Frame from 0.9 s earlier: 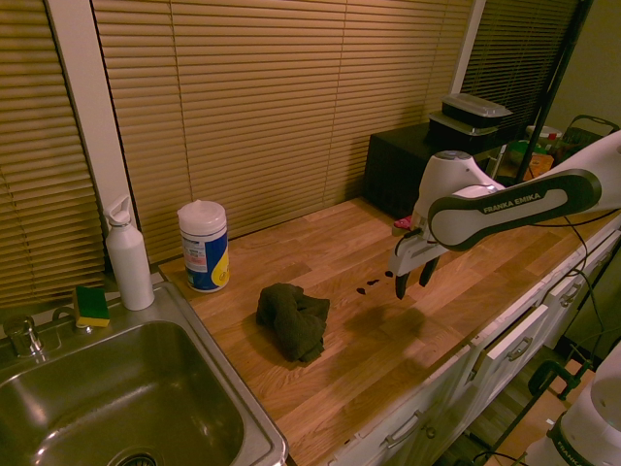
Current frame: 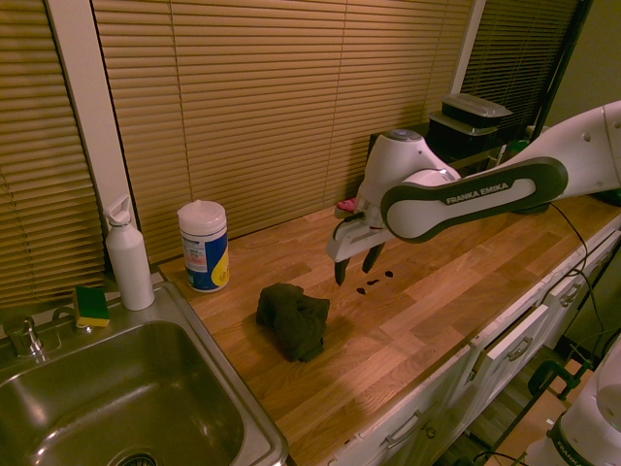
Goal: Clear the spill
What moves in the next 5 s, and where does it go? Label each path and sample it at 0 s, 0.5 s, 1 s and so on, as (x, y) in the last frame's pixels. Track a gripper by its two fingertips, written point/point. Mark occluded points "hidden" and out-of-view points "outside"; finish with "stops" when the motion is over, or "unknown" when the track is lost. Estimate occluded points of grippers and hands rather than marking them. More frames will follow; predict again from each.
dark green cloth: (293, 320) (293, 320) (293, 320) (293, 320) (293, 320) (295, 318) (305, 309) (328, 303) (349, 290) (368, 275) (394, 265)
gripper: (366, 268)/(341, 280) (316, 272)/(288, 284) (301, 289)/(270, 300) (301, 295)/(269, 304) (303, 295)/(275, 303) (300, 298)/(284, 302) (313, 288)/(307, 290) (341, 284)/(336, 285) (360, 273)/(354, 274) (381, 264)/(377, 265) (407, 258)/(403, 259)

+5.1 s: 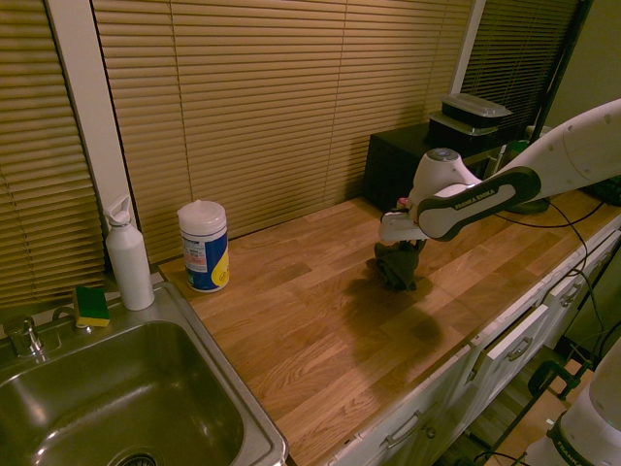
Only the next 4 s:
dark green cloth: (398, 264) (406, 263) (388, 275) (369, 288) (338, 302) (306, 316) (300, 320) stops
gripper: (412, 258)/(407, 258) (422, 256)/(417, 256) (401, 259)/(396, 259) (372, 271)/(366, 272) (342, 287)/(336, 289) (299, 297)/(293, 299) (291, 300)/(285, 302) (293, 301)/(283, 304) (307, 289)/(285, 296)

